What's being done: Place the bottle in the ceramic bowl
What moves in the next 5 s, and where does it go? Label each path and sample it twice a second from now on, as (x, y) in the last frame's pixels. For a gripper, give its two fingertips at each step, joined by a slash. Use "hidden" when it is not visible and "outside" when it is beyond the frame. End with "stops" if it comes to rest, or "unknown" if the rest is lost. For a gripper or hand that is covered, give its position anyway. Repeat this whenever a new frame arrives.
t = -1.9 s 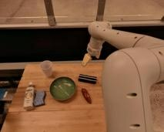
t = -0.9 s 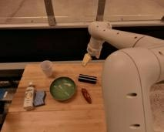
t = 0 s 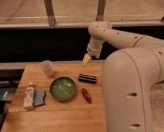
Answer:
robot's right gripper: (84, 67)/(95, 59) (81, 66)/(92, 58) (64, 70)/(77, 59) (56, 76)/(72, 66) (53, 78)/(68, 66) (42, 87)/(56, 72) (33, 90)/(52, 80) (31, 89)/(52, 82) (24, 95)/(43, 83) (12, 101)/(30, 85) (15, 102)/(31, 86)

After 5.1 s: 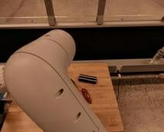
white labeled bottle: hidden hidden hidden hidden hidden hidden (46, 77) (46, 77) (52, 79) (57, 80) (62, 82)
robot's right gripper: (16, 101)/(32, 86) (21, 103)/(36, 88) (21, 103)/(35, 90) (25, 103)/(33, 96) (27, 97)/(28, 96) (29, 88)/(30, 87) (41, 78)/(42, 77) (46, 76)/(47, 75) (49, 77)/(50, 76) (57, 80)/(58, 79) (61, 81)/(62, 80)

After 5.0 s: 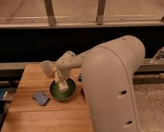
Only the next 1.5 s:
robot's right gripper: (61, 81)/(62, 80) (62, 83)/(64, 82) (58, 85)/(68, 81) (54, 87)/(69, 80)

